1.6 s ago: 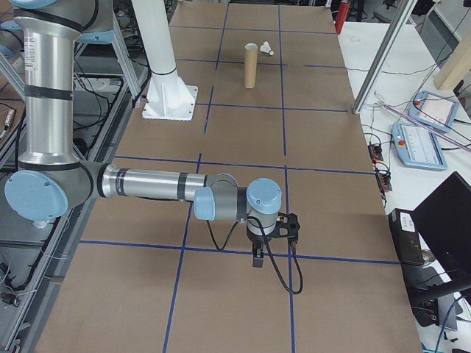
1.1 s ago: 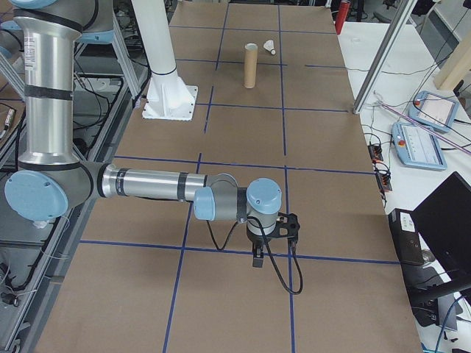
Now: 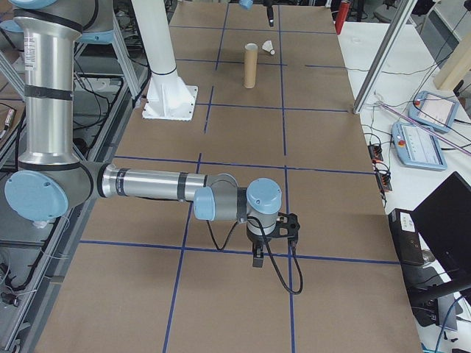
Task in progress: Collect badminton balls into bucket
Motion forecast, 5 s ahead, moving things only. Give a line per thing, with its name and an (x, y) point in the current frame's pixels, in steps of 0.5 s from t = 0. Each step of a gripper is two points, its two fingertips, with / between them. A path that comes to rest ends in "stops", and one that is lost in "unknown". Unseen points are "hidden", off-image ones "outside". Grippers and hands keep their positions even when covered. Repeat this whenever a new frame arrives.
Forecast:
white shuttlecock: (268, 47) (268, 47) (268, 47) (268, 47) (268, 47) (268, 48) (269, 40) (271, 32) (273, 26) (276, 20) (274, 18)
right gripper (far arm): (271, 26)/(273, 26) (269, 32)/(272, 33) (267, 38)/(272, 39) (266, 42)/(272, 44) (267, 44)/(272, 46) (268, 45)/(271, 46) (269, 38)/(272, 39) (271, 30)/(273, 32) (273, 25)/(275, 26) (275, 19)/(277, 20) (272, 17)/(274, 18)

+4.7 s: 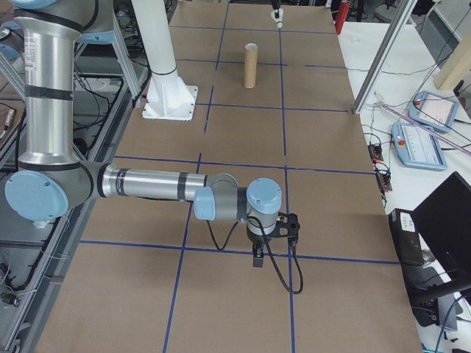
white shuttlecock: (277, 18) (270, 18) (264, 19) (259, 23) (256, 26) (253, 33) (251, 35) (250, 37) (250, 42) (251, 46) (251, 48)
right gripper (far arm): (276, 16)/(277, 18) (269, 17)/(270, 19) (262, 19)/(264, 20) (258, 22)/(259, 24) (255, 26)/(255, 28) (252, 32)/(252, 34) (251, 34)/(251, 37) (250, 36)/(250, 38) (252, 37)/(252, 40) (254, 39)/(254, 42) (264, 32)/(265, 35)

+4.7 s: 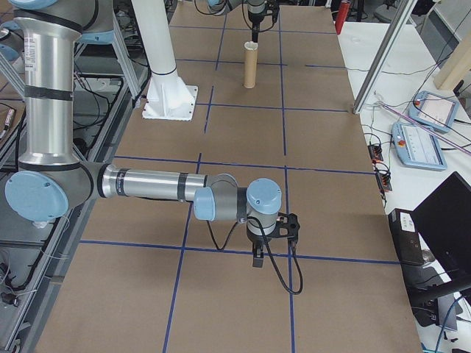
right gripper (far arm): (255, 40)/(255, 43) (273, 25)/(274, 28) (290, 12)/(291, 14) outside outside outside outside outside outside outside outside

